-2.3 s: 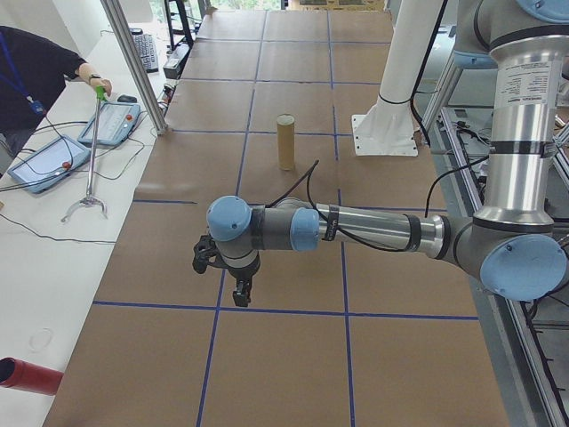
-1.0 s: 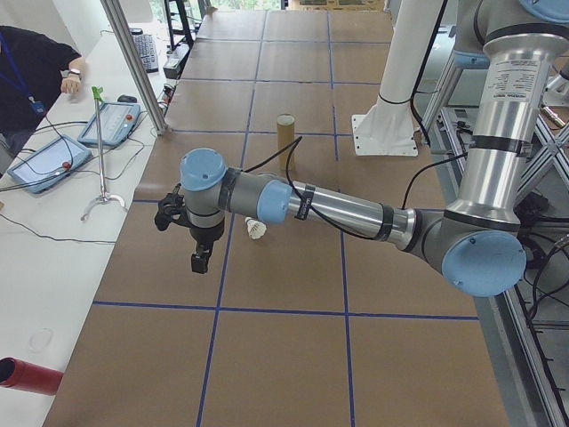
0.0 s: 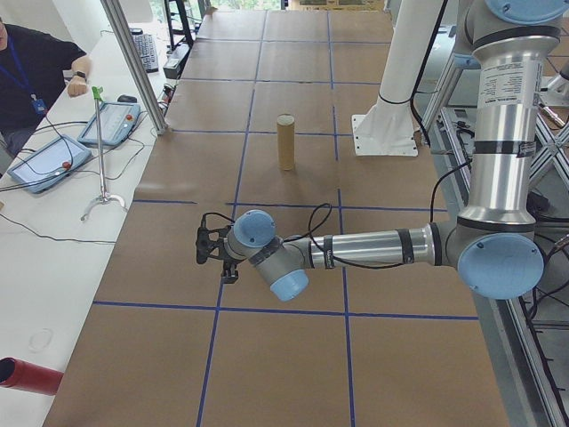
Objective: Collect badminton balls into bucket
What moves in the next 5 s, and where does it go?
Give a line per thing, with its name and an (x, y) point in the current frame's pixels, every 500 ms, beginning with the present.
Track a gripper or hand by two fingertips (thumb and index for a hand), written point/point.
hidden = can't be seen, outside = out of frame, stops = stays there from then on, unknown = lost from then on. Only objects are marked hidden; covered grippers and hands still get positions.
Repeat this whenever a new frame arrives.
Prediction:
black robot gripper: (228, 282)/(232, 276) (247, 260)/(251, 253) (257, 248)/(261, 241) (261, 244)/(264, 237) (265, 240)/(267, 233) (266, 238)/(267, 231) (265, 237)/(267, 230) (265, 236)/(267, 229) (266, 235)/(267, 229) (271, 234)/(273, 229) (277, 234)/(279, 228)

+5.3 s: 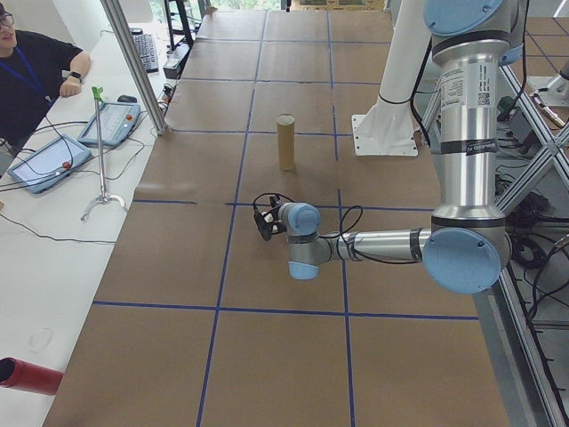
white shuttlecock: hidden hidden hidden (291, 156) (292, 138) (291, 117) (290, 107) (289, 108) (289, 110) (290, 112) (288, 116)
black robot gripper: (281, 233)/(283, 228) (282, 225)/(284, 219) (284, 207)/(286, 202) (290, 168)/(291, 163) (294, 133)/(296, 129) (293, 108)/(295, 106) (287, 98)/(291, 96) (286, 99)/(290, 97) (286, 101)/(290, 100) (286, 103)/(290, 102) (287, 107)/(291, 104)

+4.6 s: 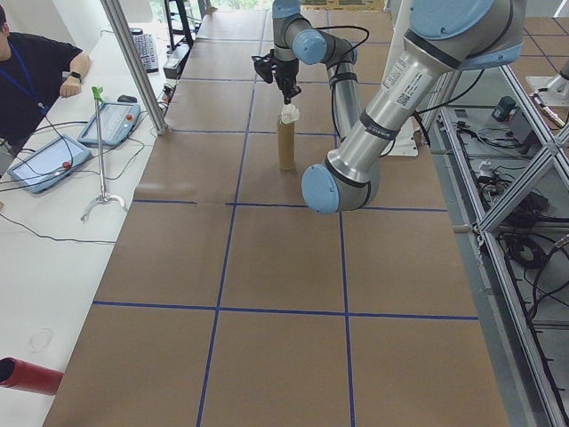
black robot gripper: (286, 104)/(290, 102) (287, 108)/(291, 104) (271, 139)/(276, 133) (244, 187)/(249, 181) (218, 236)/(223, 229) (227, 292)/(231, 284) (242, 318)/(245, 310) (254, 328)/(256, 320) stops
person's hand: (60, 92)/(66, 97) (60, 92)/(66, 97) (61, 90)/(66, 95) (61, 87)/(66, 93) (61, 83)/(67, 90) stops

